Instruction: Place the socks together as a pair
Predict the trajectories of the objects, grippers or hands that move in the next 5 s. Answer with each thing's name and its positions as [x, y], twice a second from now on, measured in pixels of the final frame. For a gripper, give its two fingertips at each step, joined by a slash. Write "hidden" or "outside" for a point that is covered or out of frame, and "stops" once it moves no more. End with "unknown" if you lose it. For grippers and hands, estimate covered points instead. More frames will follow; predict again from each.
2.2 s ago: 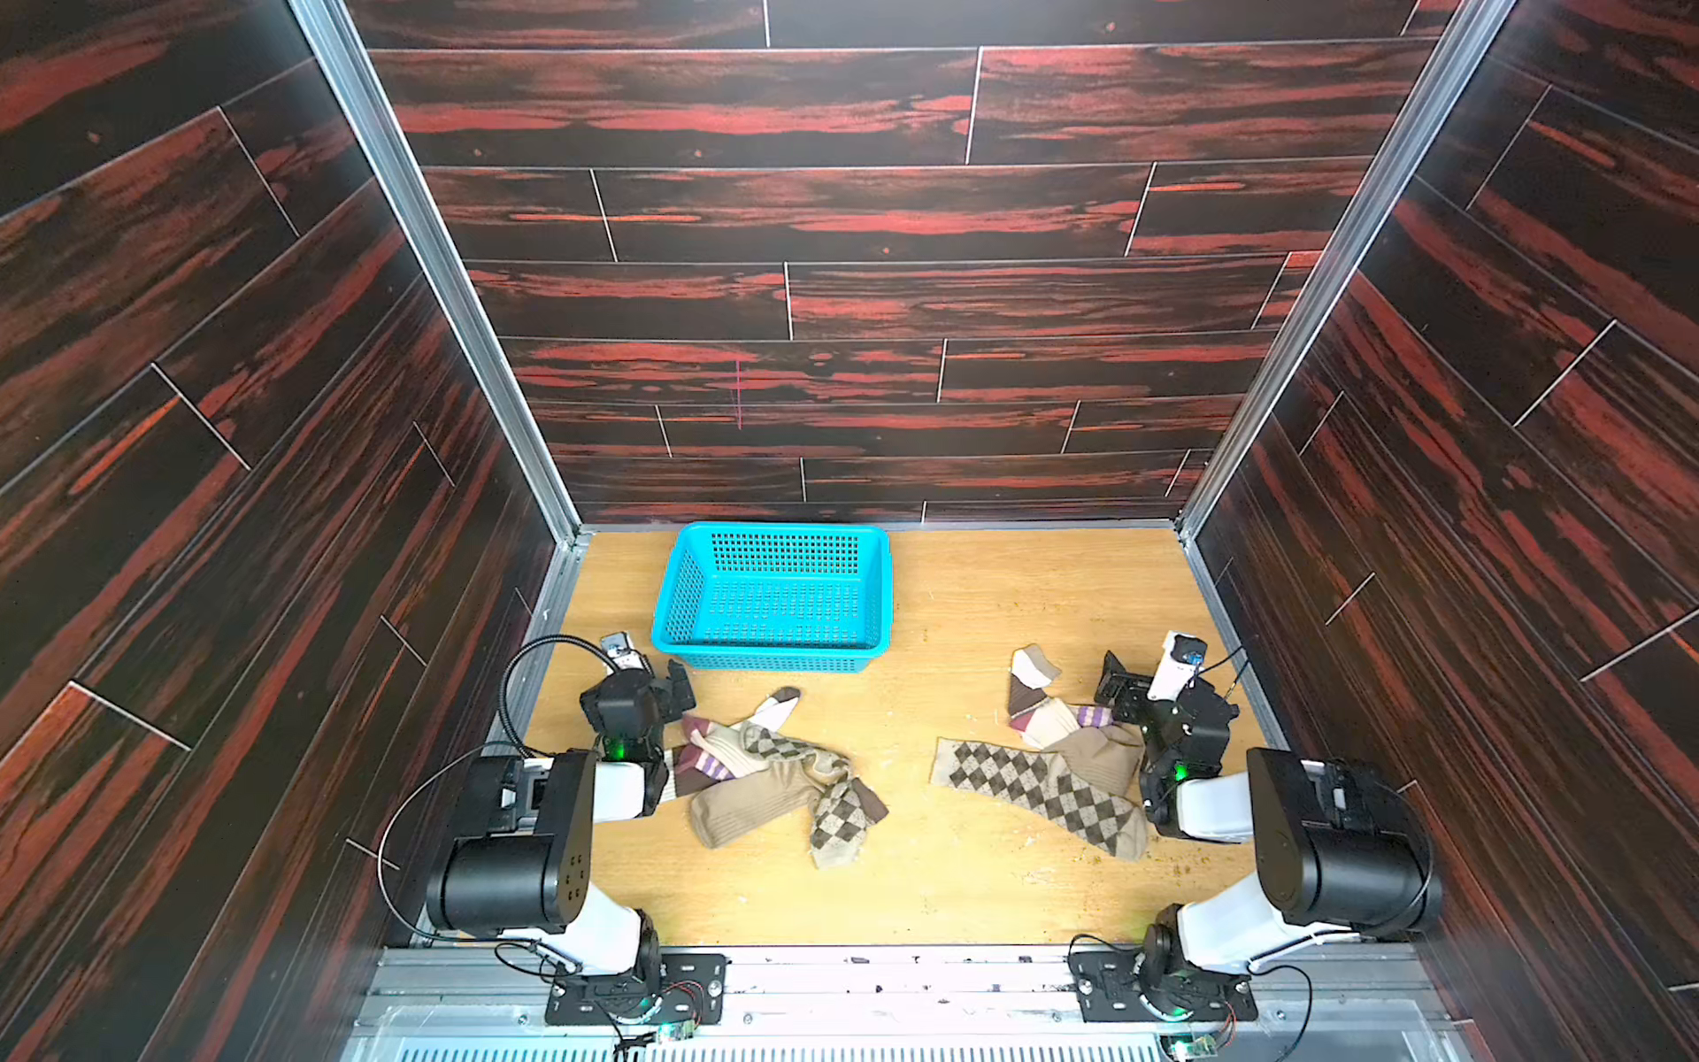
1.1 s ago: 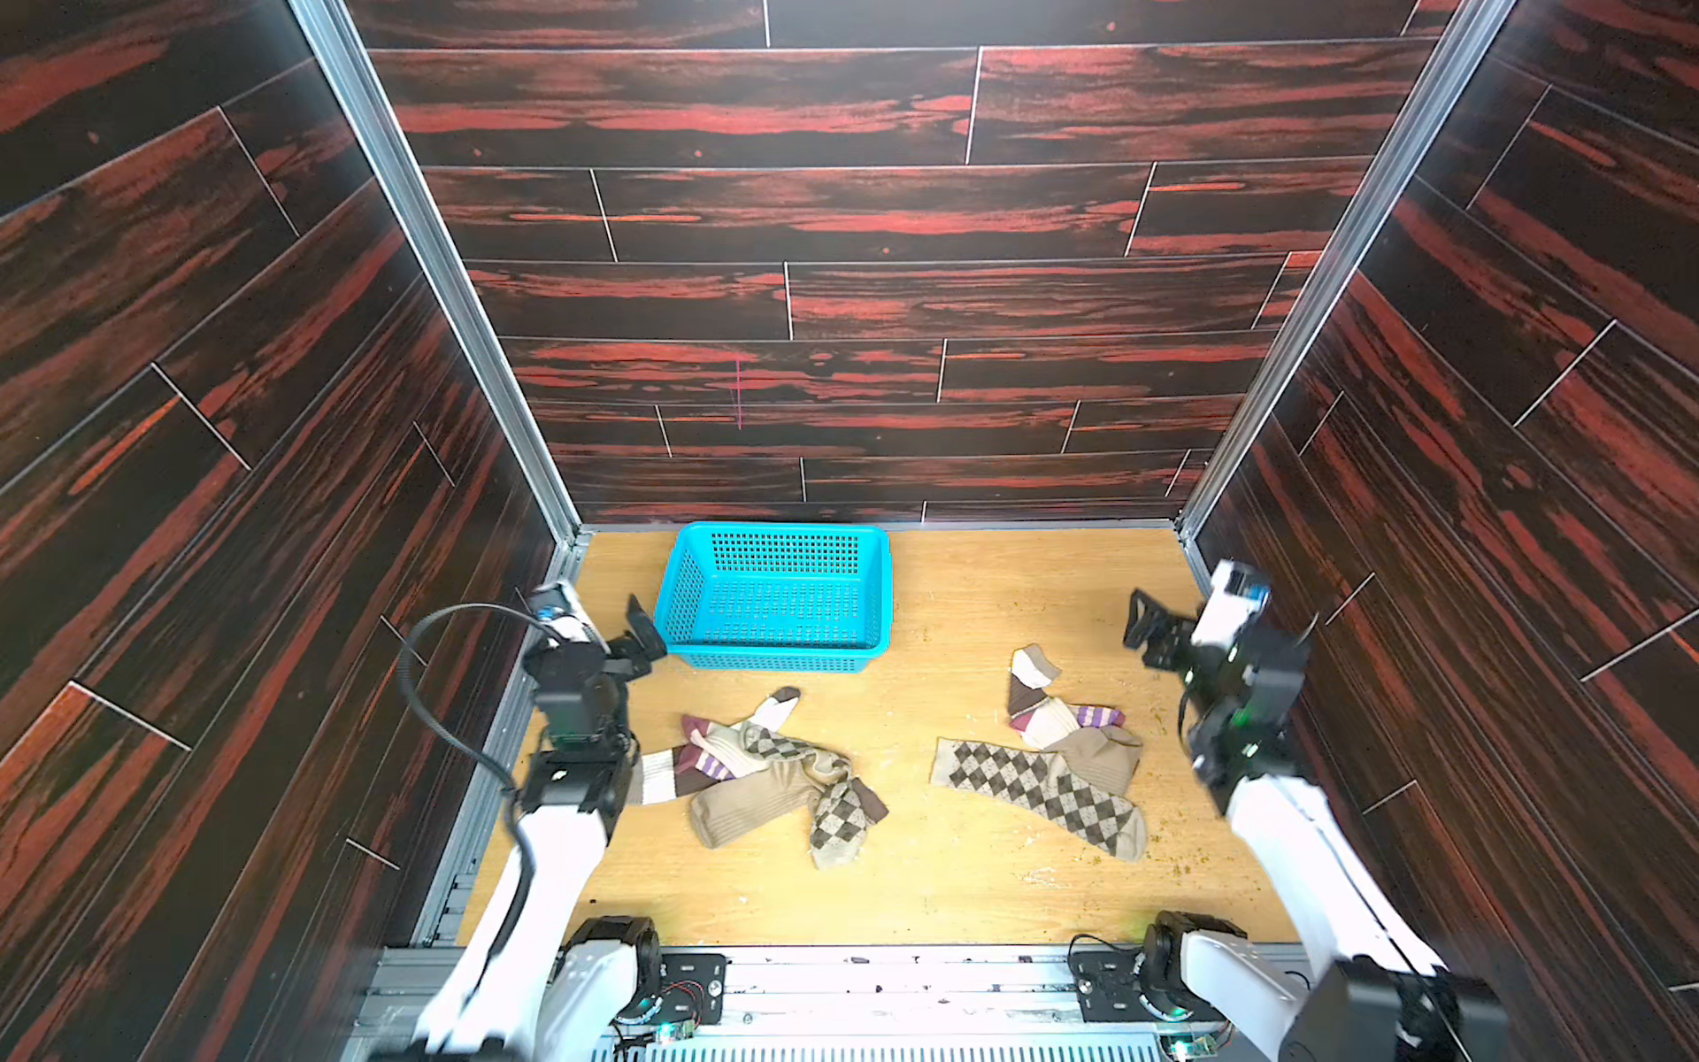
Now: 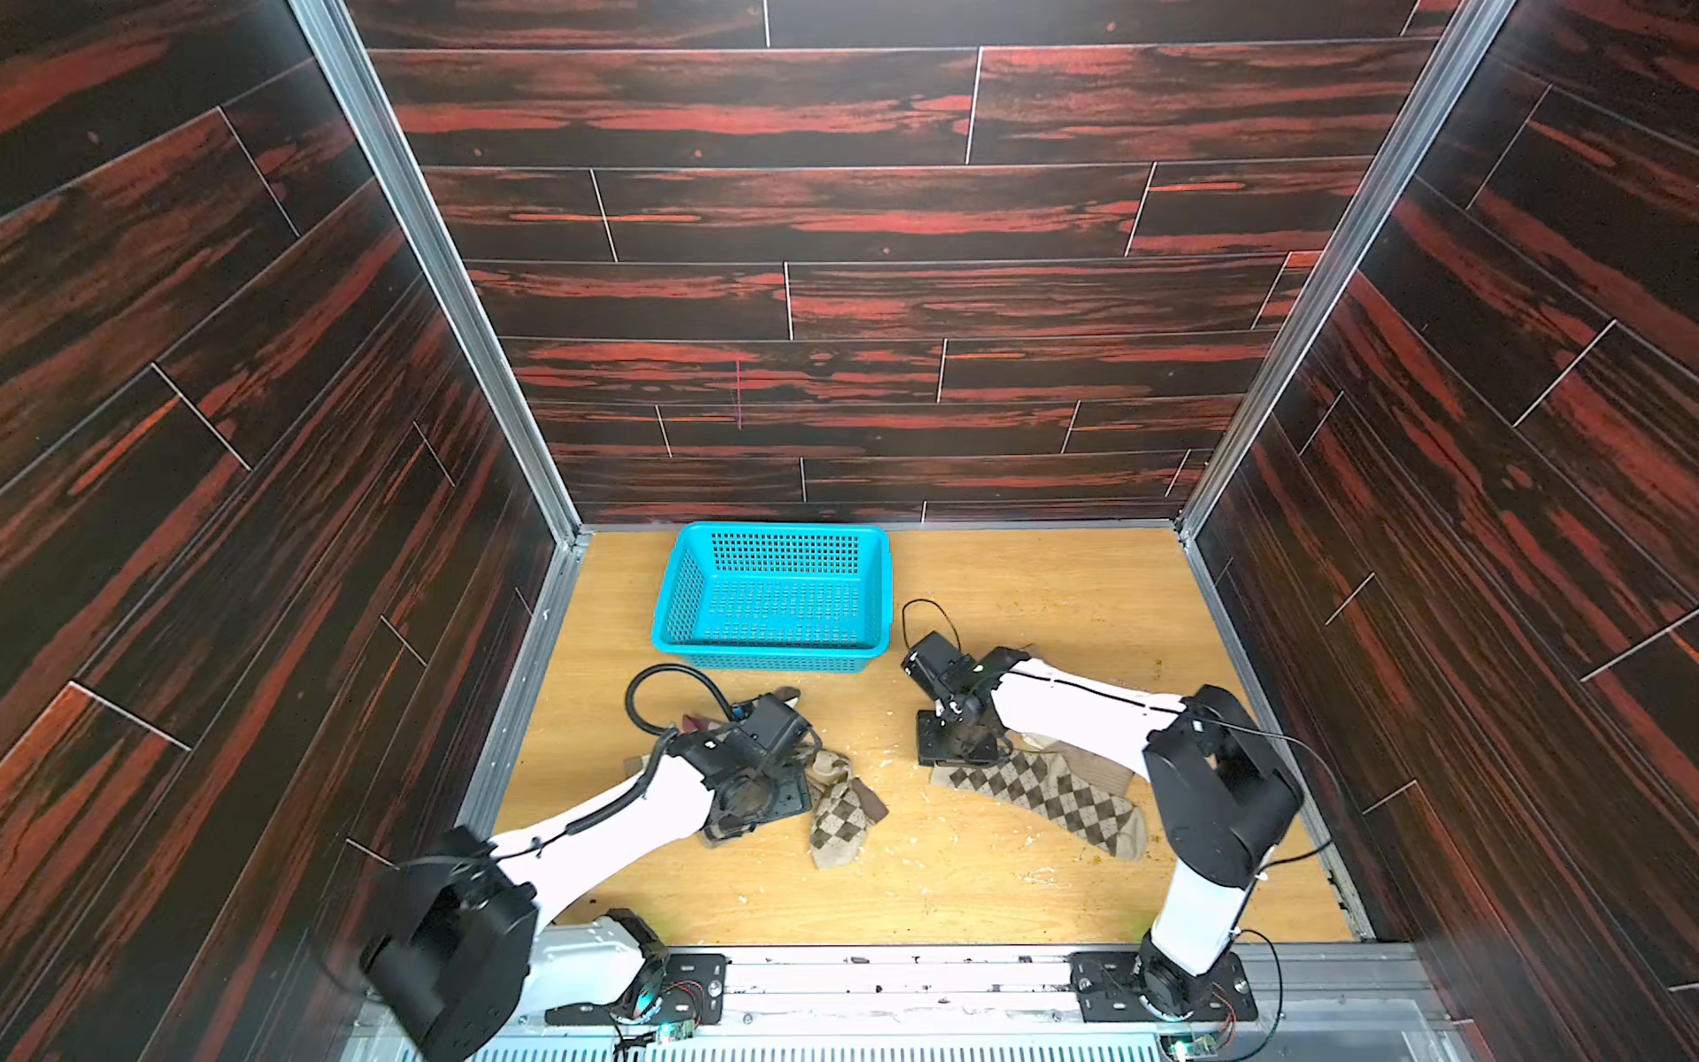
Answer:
brown argyle sock: [1043, 791] [1035, 785] [996, 778] [940, 794] [926, 804] stops
brown argyle sock: [810, 783] [796, 777] [771, 766] [759, 762] [759, 762] [759, 762] [759, 762] [762, 762] [768, 763] [779, 756] [826, 721]
tan sock with brown cuff: [1091, 759] [1084, 762] [1071, 765] [1067, 765] [1067, 765] [1071, 761] [1079, 724] [1086, 685] stops
tan sock with brown cuff: [770, 796] [752, 785] [724, 768] stops
maroon and cream striped sock: [1051, 704] [1051, 704] [1051, 704] [1051, 704] [1051, 704] [1057, 700] [1077, 673] [1096, 645] stops
maroon and cream striped sock: [709, 751] [696, 740] [675, 720] stops
robot's left gripper: [750, 808]/[798, 794] [721, 801]/[756, 783] [682, 776]/[714, 754] [638, 774]/[697, 736] [648, 759]/[714, 721] [688, 763]/[757, 741] [717, 774]/[785, 773] [756, 818]/[804, 839] [775, 817]/[803, 832] [792, 817]/[795, 818] [811, 693]/[814, 693]
robot's right gripper: [925, 759]/[956, 761] [950, 766]/[951, 766] [931, 720]/[931, 720] [852, 805]/[864, 802] [952, 747]/[987, 755] [1043, 758]/[1054, 764] [1060, 684]/[1072, 692] [1047, 621]/[1087, 650] [1021, 676]/[1066, 706] stops

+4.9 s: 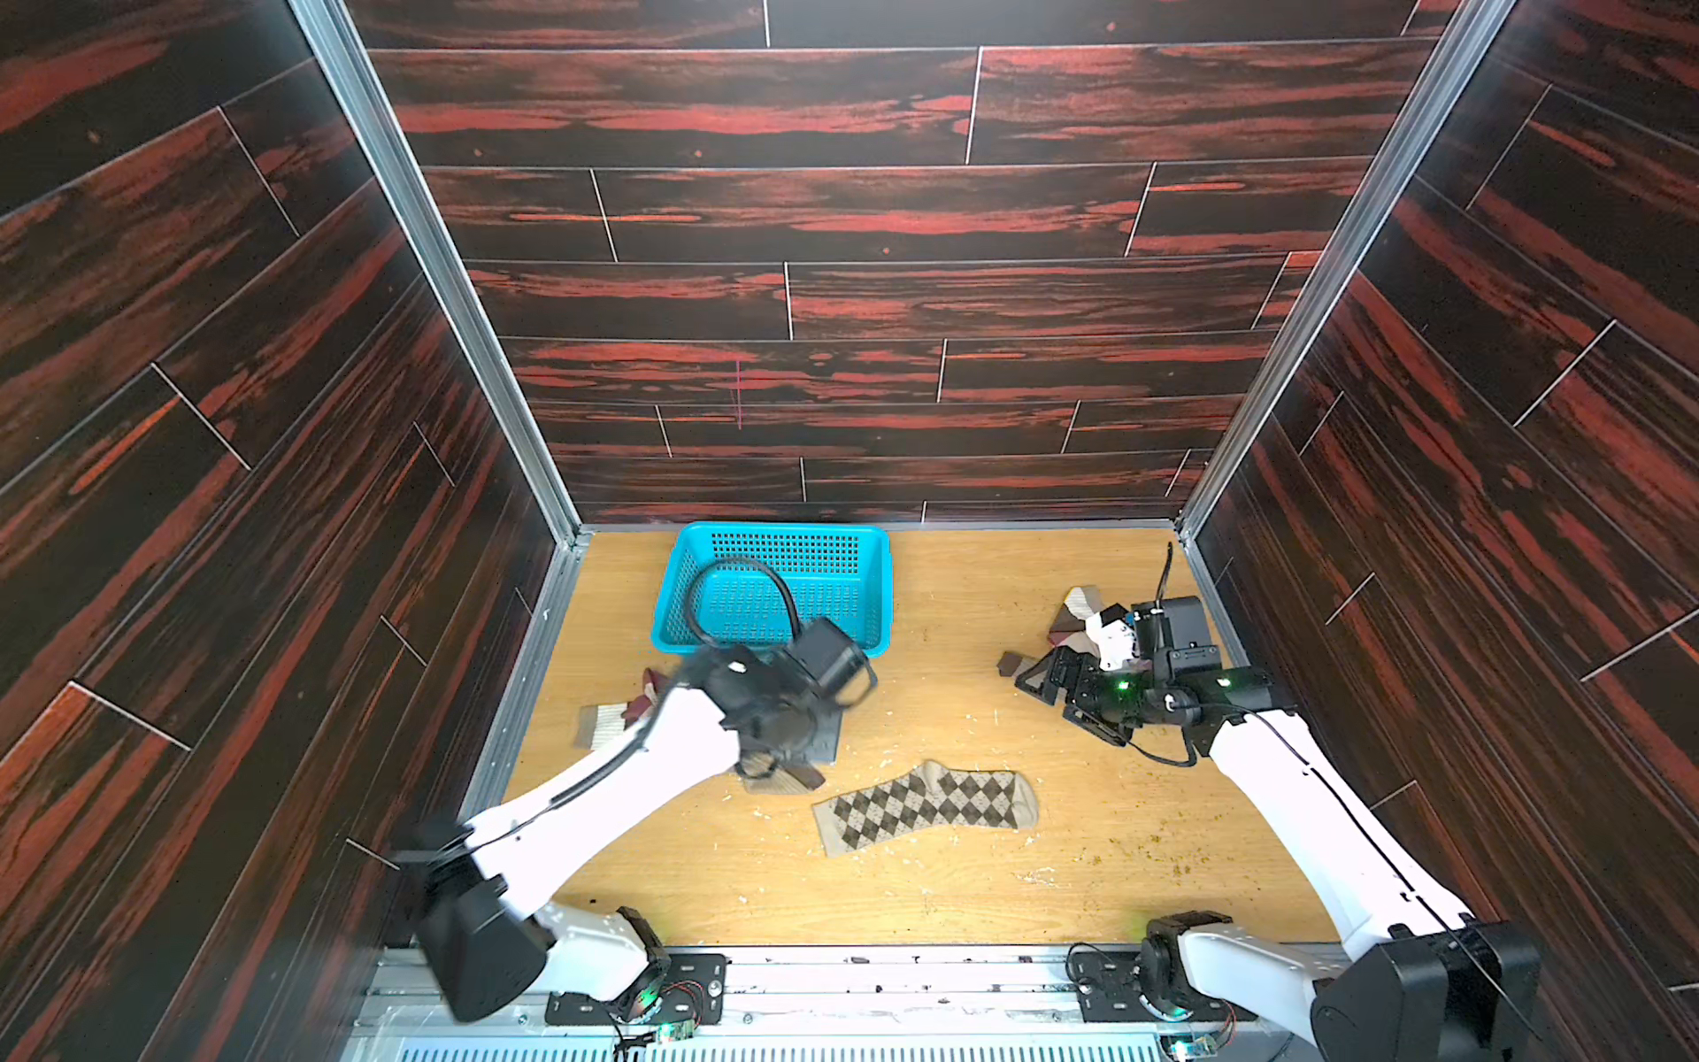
brown argyle sock: [804, 733] [884, 690] [903, 715] [921, 740] [939, 765] [925, 784] [916, 796] [916, 796] [913, 791] [914, 780] [920, 769]
robot's left gripper: [804, 738]/[807, 739] [882, 620]/[886, 620] [886, 693]/[888, 692] [914, 728]/[916, 729] [967, 840]/[969, 843] [887, 886]/[889, 889] [884, 887]/[885, 890] [884, 887]/[885, 890] [861, 848]/[863, 851] [901, 795]/[903, 798] [935, 752]/[937, 754]
robot's right gripper: [1017, 683]/[1062, 712] [1024, 679]/[1071, 709] [1028, 690]/[1076, 721] [1025, 693]/[1071, 724] [1059, 691]/[1107, 729] [1013, 712]/[1055, 743] [961, 738]/[993, 753] [942, 757]/[957, 763] [974, 713]/[974, 713] [990, 710]/[1024, 730] [1020, 690]/[1058, 714]

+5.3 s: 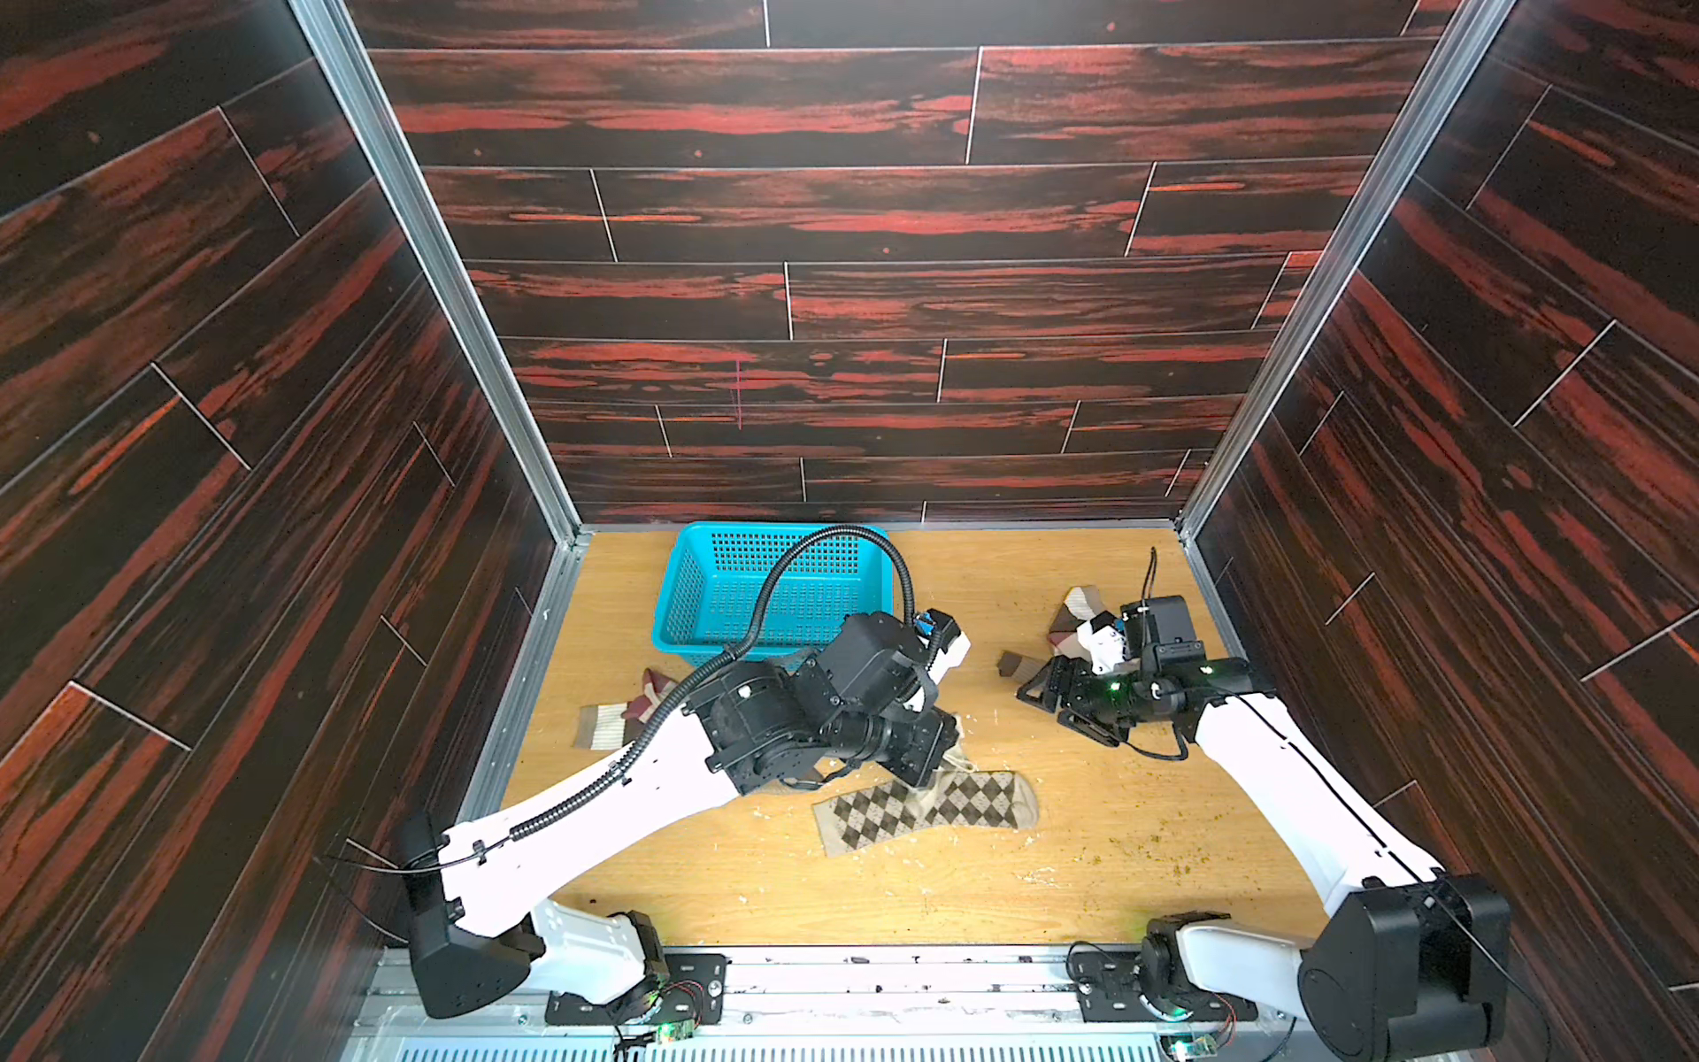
brown argyle sock: [924, 762] [926, 751] [924, 720] [953, 730] [943, 757] [933, 783] [923, 802] stops
robot's left gripper: [952, 737]/[955, 739] [941, 715]/[943, 716] [945, 692]/[947, 694] [966, 703]/[967, 706] [860, 861]/[860, 864] [847, 831]/[857, 878] [806, 824]/[859, 844] [823, 891]/[865, 874] [814, 904]/[850, 887] [831, 886]/[843, 882] [839, 871]/[839, 871]
robot's right gripper: [1019, 694]/[1057, 717] [1015, 694]/[1052, 716] [1009, 699]/[1043, 721] [1051, 689]/[1086, 716] [1025, 710]/[1056, 739] [991, 726]/[1028, 743] [979, 725]/[1013, 736] [980, 730]/[1013, 738] [980, 731]/[1013, 738] [981, 740]/[1011, 748] [988, 743]/[995, 745]

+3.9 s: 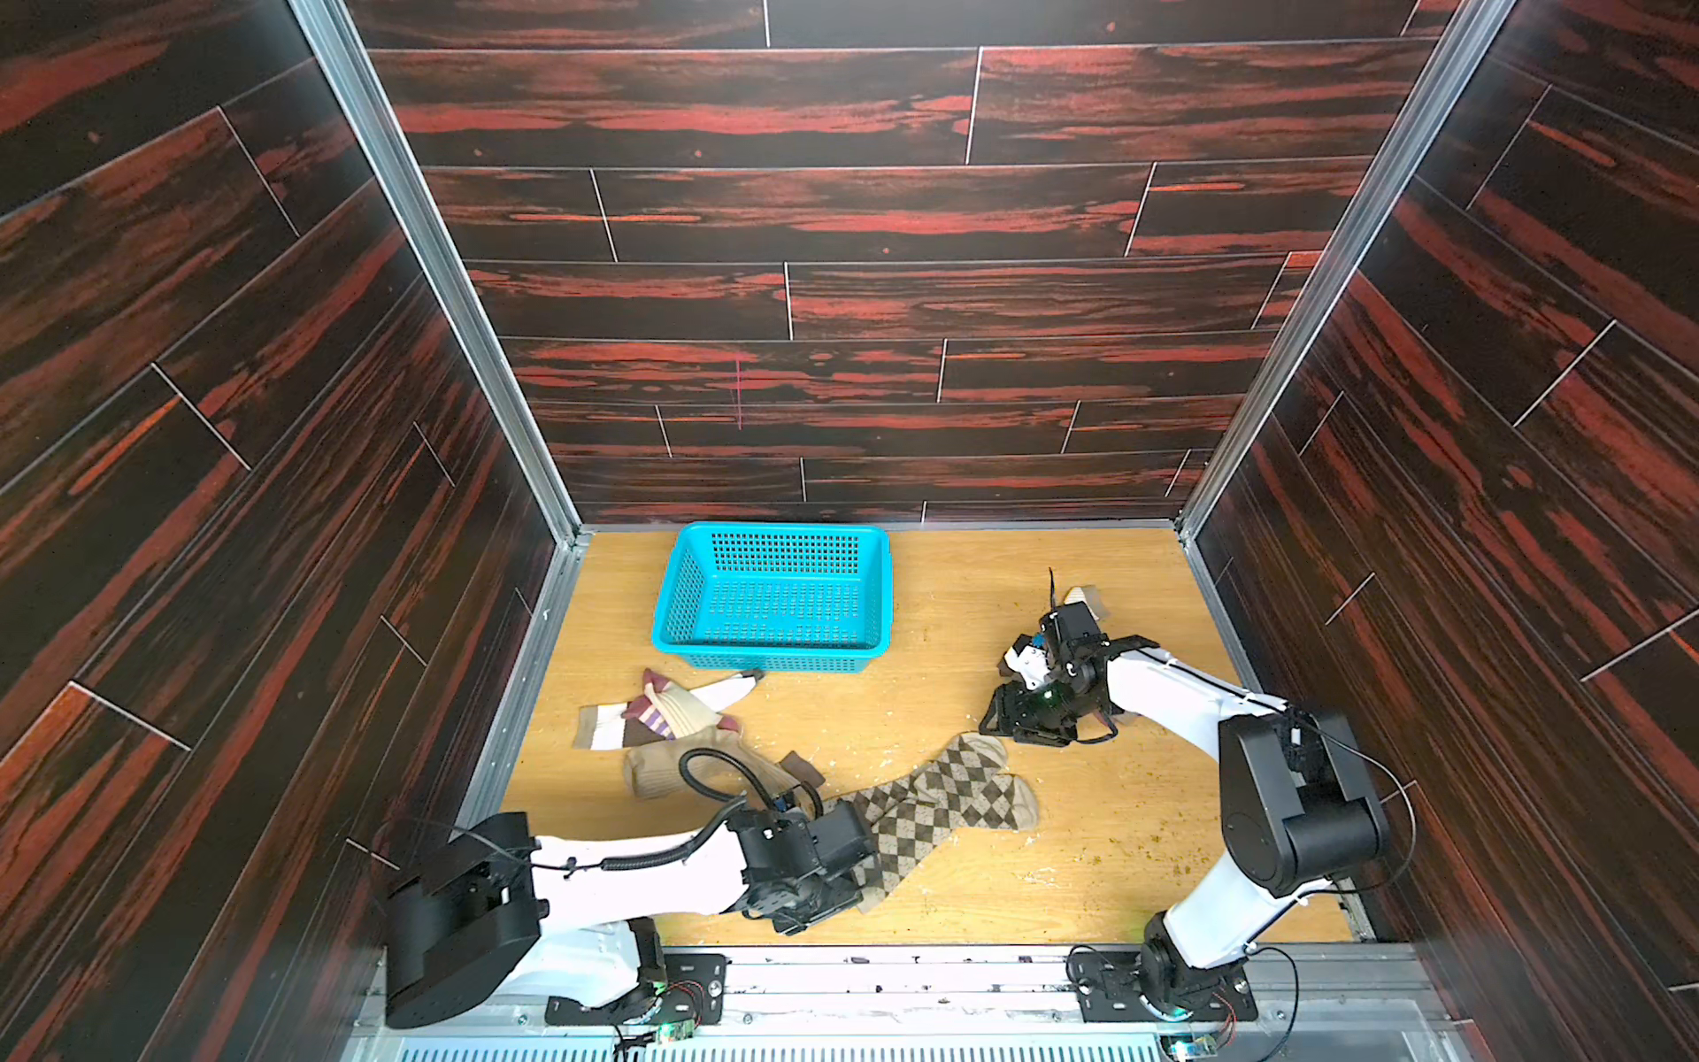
brown argyle sock: [908, 812] [910, 810] [911, 807] [913, 804] [910, 791] [910, 783] [921, 757] [926, 778] [924, 791] stops
robot's left gripper: [816, 908]/[852, 891] [827, 889]/[849, 881] [838, 875]/[838, 875] [839, 852]/[839, 852] [823, 820]/[823, 820] [814, 811]/[815, 811] [827, 797]/[828, 797] [830, 791]/[831, 791] [817, 820]/[818, 820] [824, 819]/[824, 819] [810, 838]/[820, 836]
robot's right gripper: [981, 730]/[1013, 738] [980, 738]/[1013, 745] [985, 743]/[999, 746] [999, 727]/[1000, 728] [990, 733]/[1016, 740] [988, 744]/[999, 747] [1009, 709]/[1009, 709] [1024, 751]/[1024, 751] [1022, 776]/[1023, 776] [1031, 778]/[1031, 778] [1023, 784]/[1043, 791]

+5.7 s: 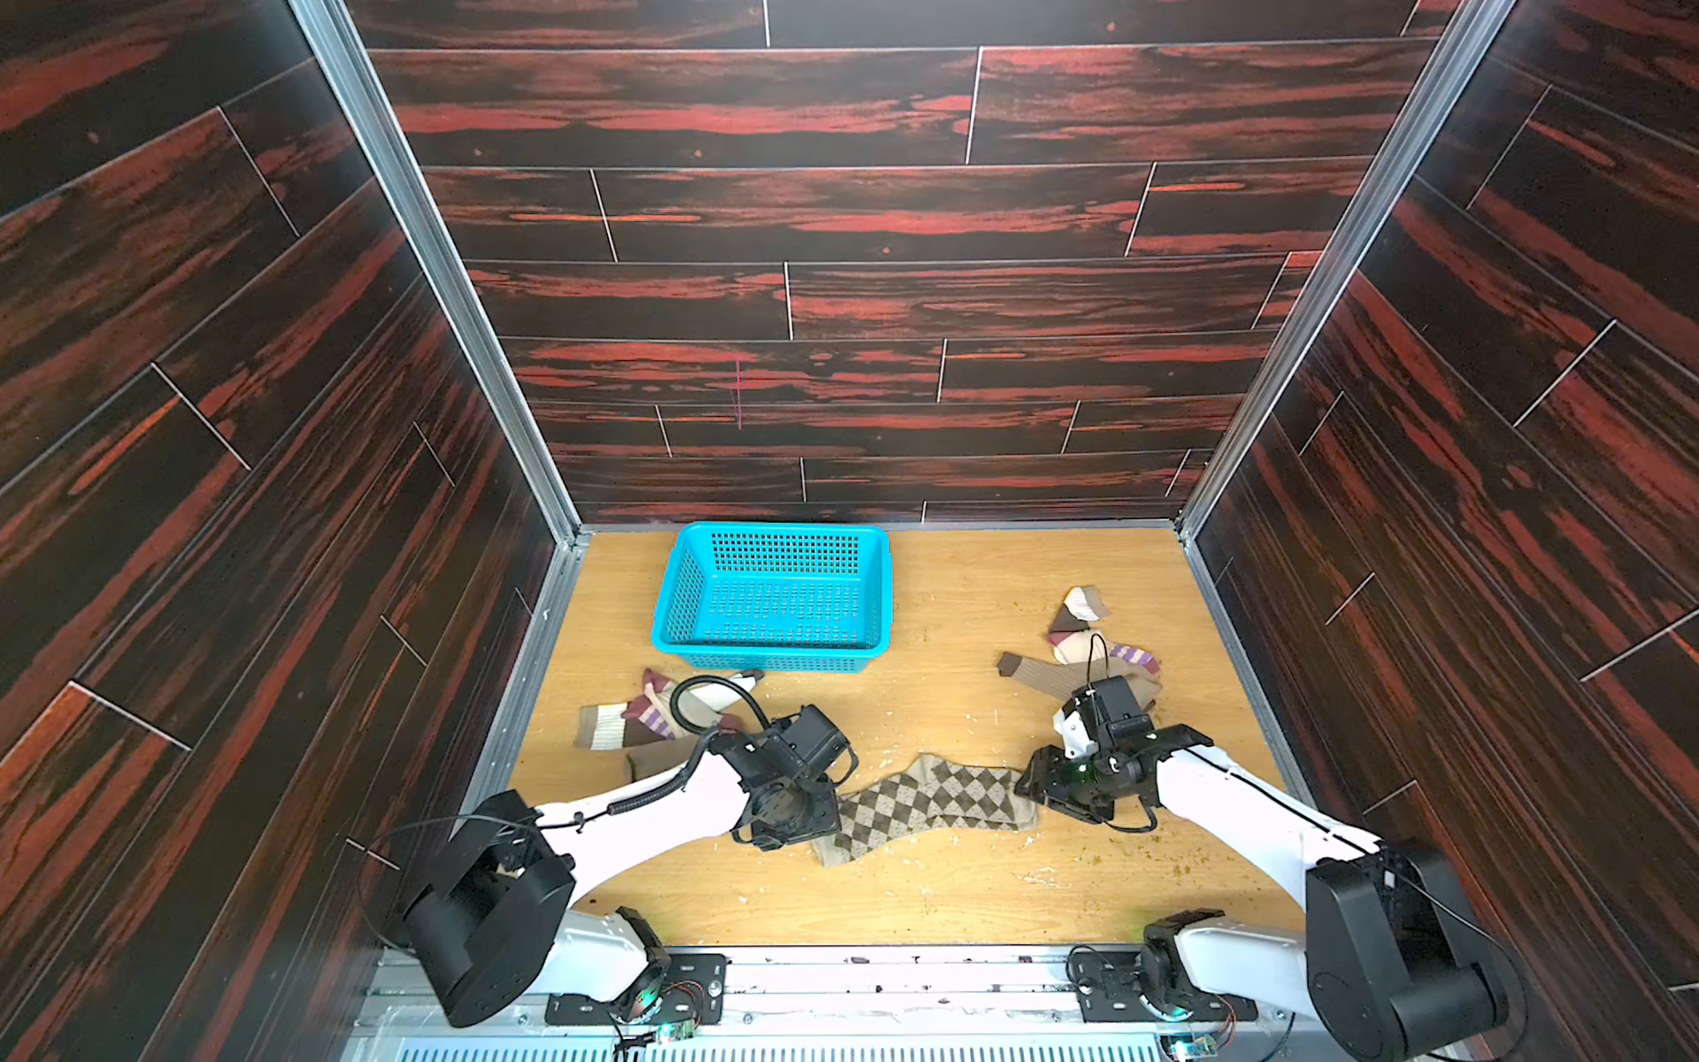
brown argyle sock: [926, 804] [926, 804] [926, 804] [930, 780] [933, 755] [904, 705] [831, 619] [770, 539] [766, 568] [763, 597] [762, 603]
brown argyle sock: [924, 802] [924, 802] [926, 802] [930, 776] [933, 751] [904, 701] [831, 616] [770, 536] [766, 566] [763, 597] [762, 603]
robot's left gripper: [793, 831]/[832, 821] [806, 824]/[840, 815] [831, 816]/[847, 813] [853, 800]/[857, 800] [858, 763]/[862, 762] [833, 704]/[837, 703] [721, 594]/[725, 592] [692, 546]/[695, 544] [700, 572]/[703, 570] [688, 581]/[720, 564] [631, 538]/[673, 515]
robot's right gripper: [1016, 791]/[1047, 803] [1013, 797]/[1043, 810] [1014, 803]/[1024, 808] [1017, 796]/[1019, 798] [1022, 758]/[1024, 759] [1006, 709]/[1007, 710] [914, 602]/[916, 603] [842, 521]/[844, 522] [849, 580]/[852, 582] [851, 562]/[872, 577] [953, 522]/[980, 535]

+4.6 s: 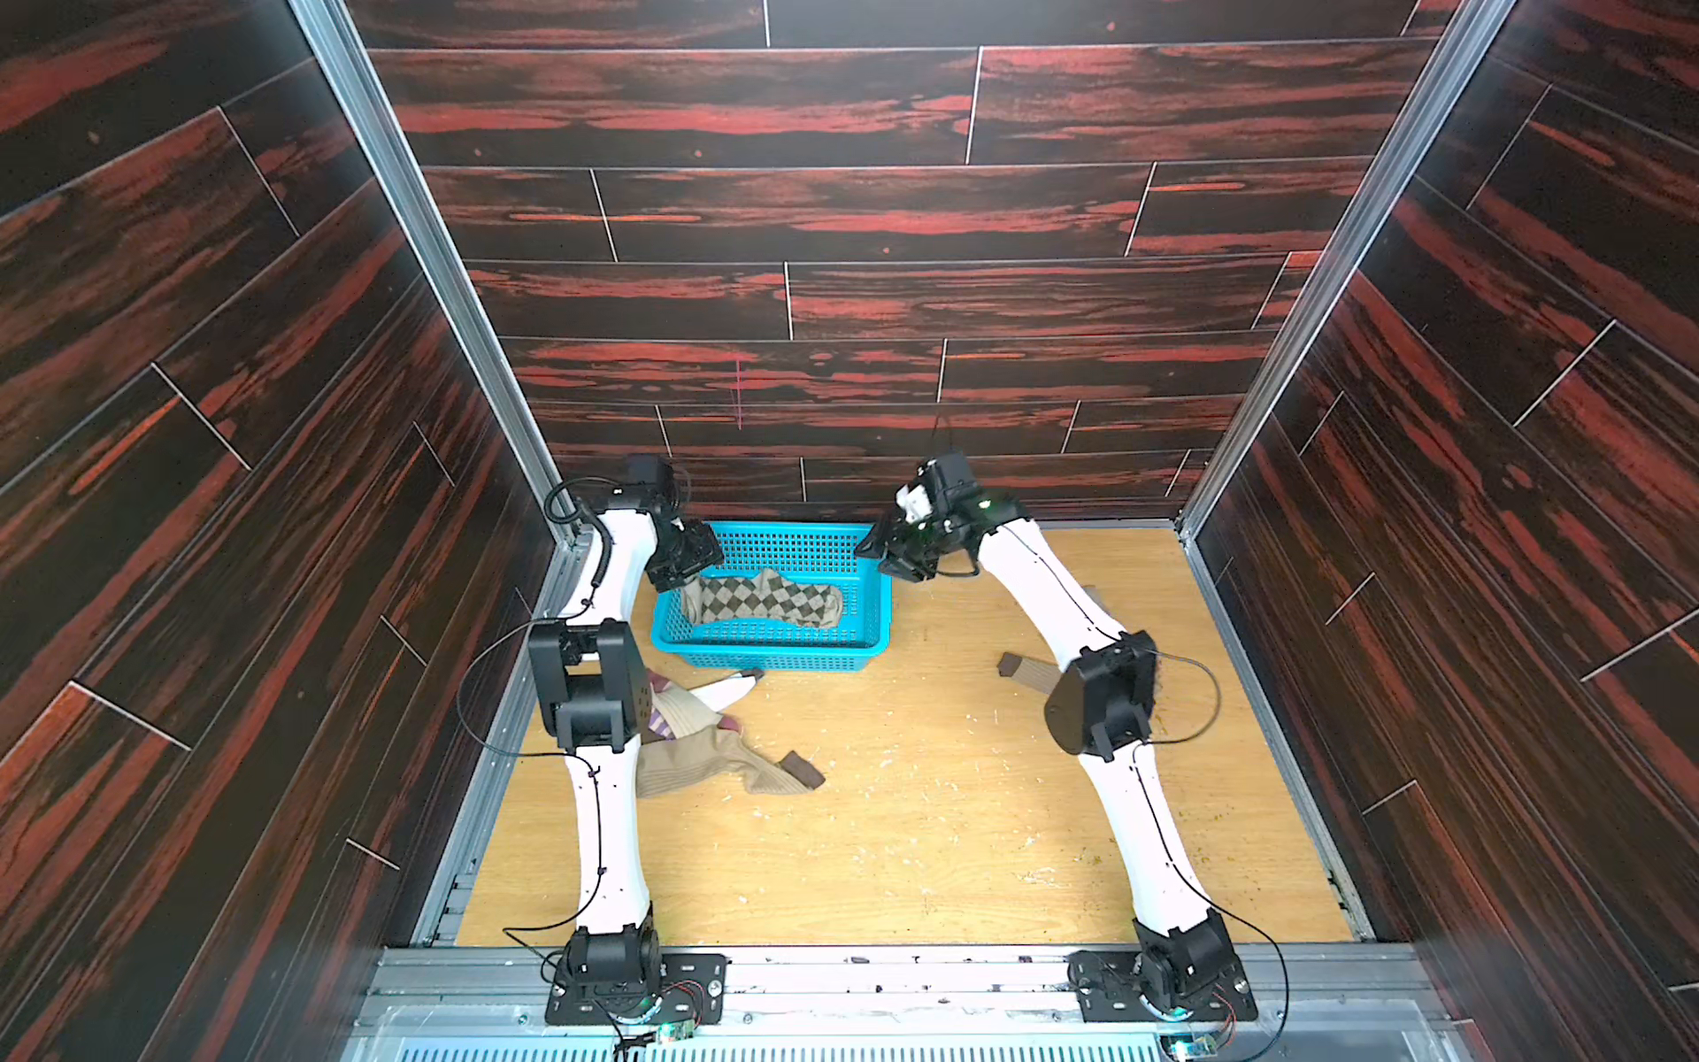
tan sock with brown cuff: [1086, 685] [1086, 685] [1086, 685] [1086, 685] [1086, 685] [1086, 685] [1086, 685] [1088, 688] [1056, 713] [984, 755] [956, 765]
robot's left gripper: [684, 580]/[719, 560] [625, 522]/[667, 499] [788, 569]/[793, 568] [781, 595]/[785, 594] [804, 612]/[808, 611] [806, 611]/[829, 604] [758, 554]/[818, 529] [724, 667]/[787, 643] [728, 669]/[788, 646] [723, 706]/[783, 683] [736, 732]/[798, 713]
robot's right gripper: [858, 550]/[880, 566] [991, 548]/[1019, 562] [1029, 617]/[1055, 635] [1030, 630]/[1056, 647] [1032, 633]/[1058, 650] [1039, 658]/[1066, 675] [1010, 648]/[1039, 658] [1012, 671]/[1014, 672] [1018, 682]/[1019, 682] [904, 760]/[905, 760] [904, 745]/[936, 753]

